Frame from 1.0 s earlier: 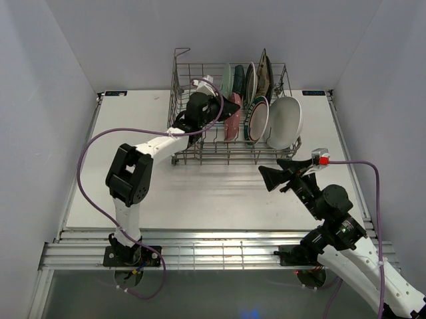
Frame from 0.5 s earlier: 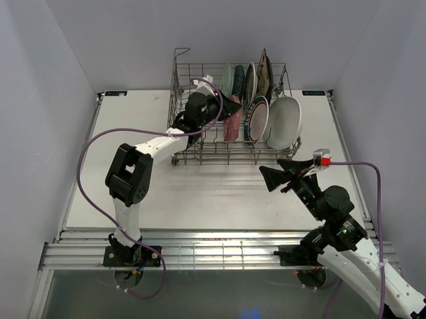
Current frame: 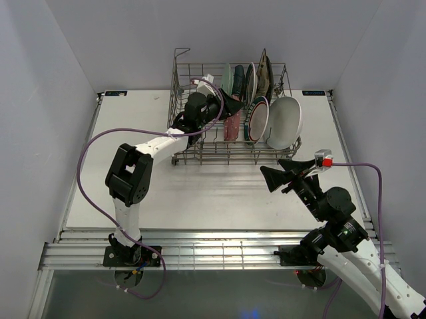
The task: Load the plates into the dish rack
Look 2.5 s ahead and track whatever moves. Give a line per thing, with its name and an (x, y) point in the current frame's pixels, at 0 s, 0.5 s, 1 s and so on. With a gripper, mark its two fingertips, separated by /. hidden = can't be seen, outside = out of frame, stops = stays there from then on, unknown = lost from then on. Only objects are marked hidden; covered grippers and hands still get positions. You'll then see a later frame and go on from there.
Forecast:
robot's left gripper: (236, 105)/(243, 103) (235, 102)/(247, 99) (229, 102)/(244, 101) (193, 95)/(213, 98) (150, 125)/(174, 132) (139, 155)/(163, 160)
robot's right gripper: (261, 166)/(278, 159) (261, 167)/(278, 160) (262, 166)/(278, 160) (259, 166)/(276, 160) (257, 169)/(274, 165) (257, 176)/(274, 173)

